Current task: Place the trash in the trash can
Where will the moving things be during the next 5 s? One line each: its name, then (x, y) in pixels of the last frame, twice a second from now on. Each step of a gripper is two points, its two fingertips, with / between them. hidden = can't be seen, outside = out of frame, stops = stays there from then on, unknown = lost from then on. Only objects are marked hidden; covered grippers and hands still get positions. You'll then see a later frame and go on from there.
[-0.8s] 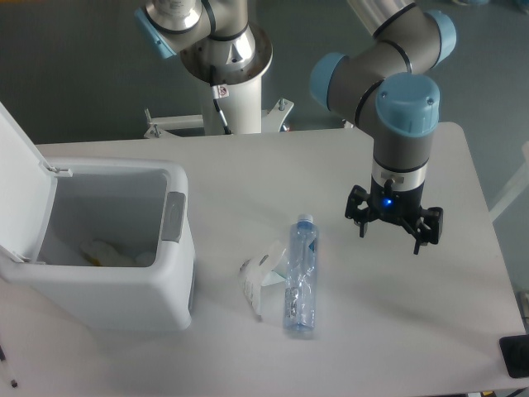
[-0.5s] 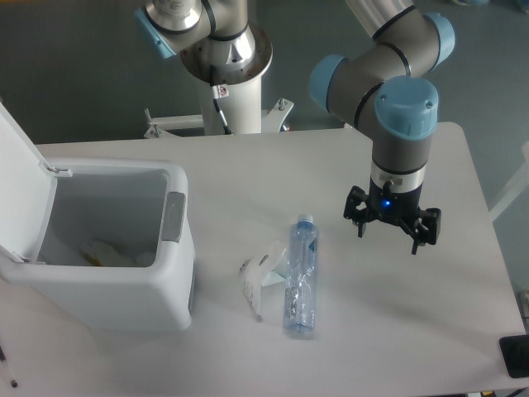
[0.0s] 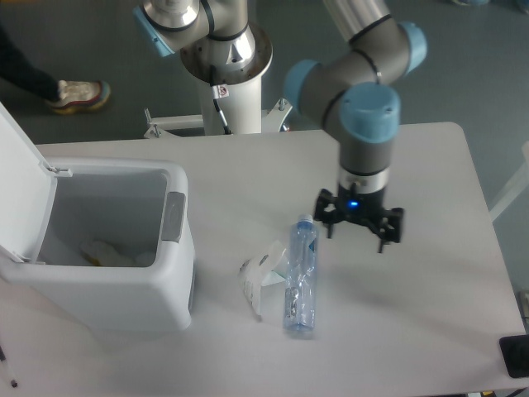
white plastic wrapper: (260, 278) (260, 278) (260, 279) (257, 283) (249, 291) (203, 273) (146, 239) (135, 240) (143, 250) stops
clear plastic bottle: (302, 275) (302, 275) (302, 275) (317, 277) (328, 278) stops
gripper: (390, 249)/(343, 235) (292, 251)/(249, 236) (281, 278)/(248, 264) (262, 265)/(262, 265) (234, 273)/(234, 273) (207, 268)/(207, 268) (131, 188)/(119, 182) (152, 194)/(84, 170) (365, 267)/(314, 281) (346, 289)/(299, 299) (354, 299)/(307, 302)

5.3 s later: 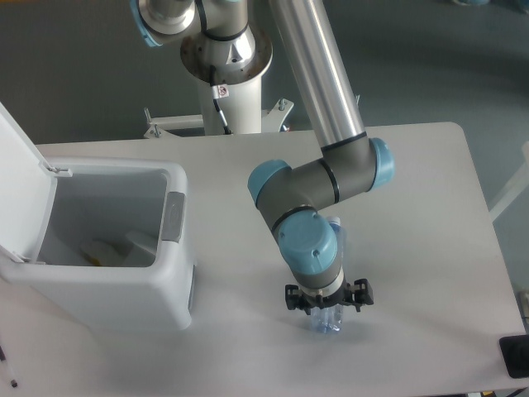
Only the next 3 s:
clear plastic bottle: (328, 278) (317, 289) (305, 300) (267, 292) (216, 277) (140, 262) (89, 263)
gripper: (358, 306)/(312, 309) (340, 317)/(323, 318) (318, 332)/(313, 333) (352, 333)/(345, 334) (201, 288)/(192, 284) (120, 259)/(49, 217) (186, 257)/(113, 220)

